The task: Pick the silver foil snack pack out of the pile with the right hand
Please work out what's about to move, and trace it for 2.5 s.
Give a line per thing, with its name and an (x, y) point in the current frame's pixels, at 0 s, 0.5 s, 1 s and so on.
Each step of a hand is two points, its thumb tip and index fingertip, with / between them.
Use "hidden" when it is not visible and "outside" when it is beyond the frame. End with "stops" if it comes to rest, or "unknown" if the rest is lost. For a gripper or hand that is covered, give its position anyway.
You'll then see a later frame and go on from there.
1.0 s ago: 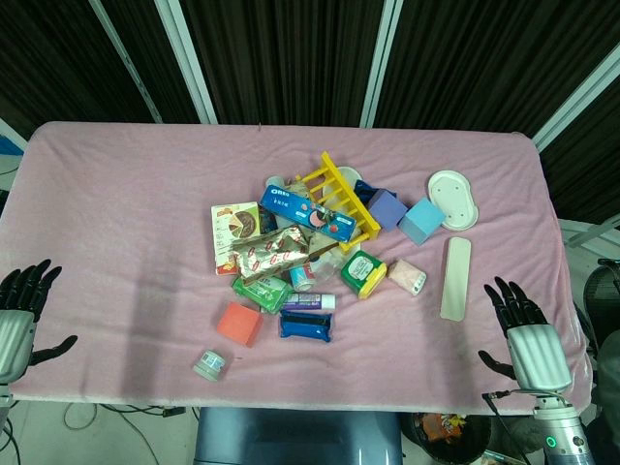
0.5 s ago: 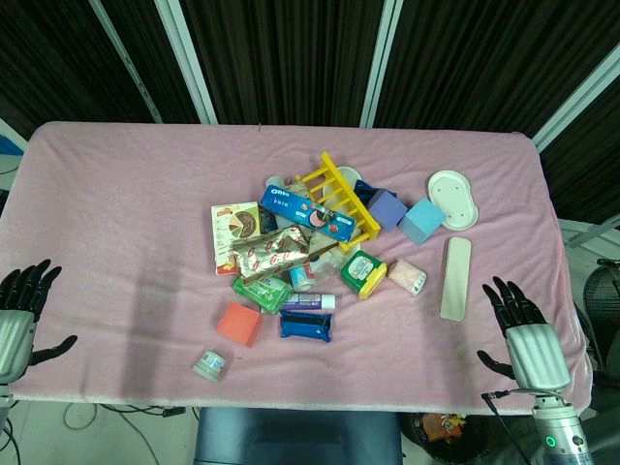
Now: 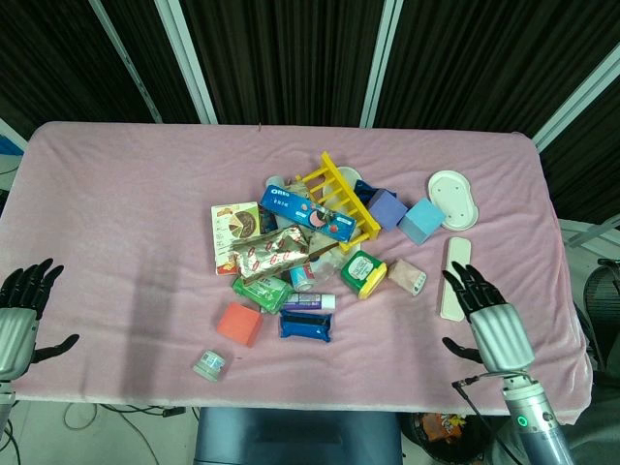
silver foil snack pack: (272, 254) (272, 254) (271, 255) (266, 257) (279, 263) (364, 301)
Nestle snack box: (237, 238) (237, 238) (236, 238) (229, 238) (211, 240) (183, 246)
right robot hand: (443, 339)/(443, 271) (331, 313)/(308, 247) (277, 285)/(245, 228) (264, 272)/(243, 229) (277, 277)/(260, 249) (360, 314)/(358, 287)

